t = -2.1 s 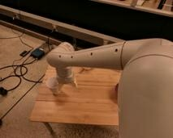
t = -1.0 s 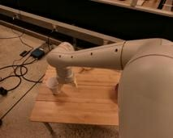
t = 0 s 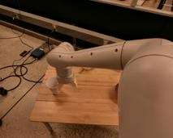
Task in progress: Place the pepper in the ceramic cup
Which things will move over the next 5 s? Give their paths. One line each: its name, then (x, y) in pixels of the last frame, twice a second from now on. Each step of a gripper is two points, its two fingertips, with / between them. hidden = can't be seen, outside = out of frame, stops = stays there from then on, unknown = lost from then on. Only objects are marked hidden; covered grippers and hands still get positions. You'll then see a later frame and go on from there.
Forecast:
robot's right gripper: (61, 91)/(78, 89) (61, 91)/(78, 89) (65, 85)/(81, 84) (74, 78)/(89, 77) (79, 73)/(93, 72) (80, 71)/(93, 69) (80, 69)/(93, 68) (81, 68)/(93, 68) (81, 68)/(93, 68) (81, 68)/(94, 69) (79, 69)/(92, 69)

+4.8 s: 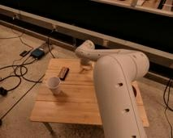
orange toy carrot with green stem: (86, 66) (86, 66) (86, 66) (86, 65) (86, 65) (85, 65) (83, 67) (80, 67) (76, 68) (68, 76) (59, 80)
robot's right gripper: (81, 69)/(93, 69) (79, 68)/(91, 69) (79, 67)/(90, 68) (83, 67)/(89, 68) (87, 68)/(88, 68) (85, 67)/(86, 67) (83, 69)/(84, 69) (79, 69)/(80, 69) (74, 71)/(75, 71) (66, 79)/(67, 78) (58, 81)/(59, 80)

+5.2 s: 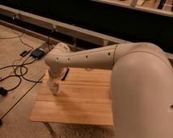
orange toy carrot with green stem: (56, 80) (52, 78) (50, 75) (49, 71) (50, 69) (51, 70) (52, 73) (52, 74) (53, 77) (55, 81) (56, 82)
white cup: (55, 85) (55, 85) (55, 85) (55, 85) (55, 85) (55, 85) (55, 85) (55, 85) (56, 86) (57, 86) (58, 86)
robot's right gripper: (56, 81)/(57, 81) (51, 80)/(52, 80) (50, 76)/(51, 75) (50, 75)/(51, 74) (52, 75)/(53, 75) (54, 78)/(55, 78) (54, 80)/(55, 80) (50, 84)/(59, 80) (47, 85)/(62, 79) (48, 86)/(62, 79) (48, 82)/(63, 76)

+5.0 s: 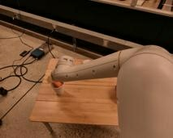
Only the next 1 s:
robot's right gripper: (48, 82)/(63, 76) (57, 75)/(72, 69) (66, 74)/(81, 69)

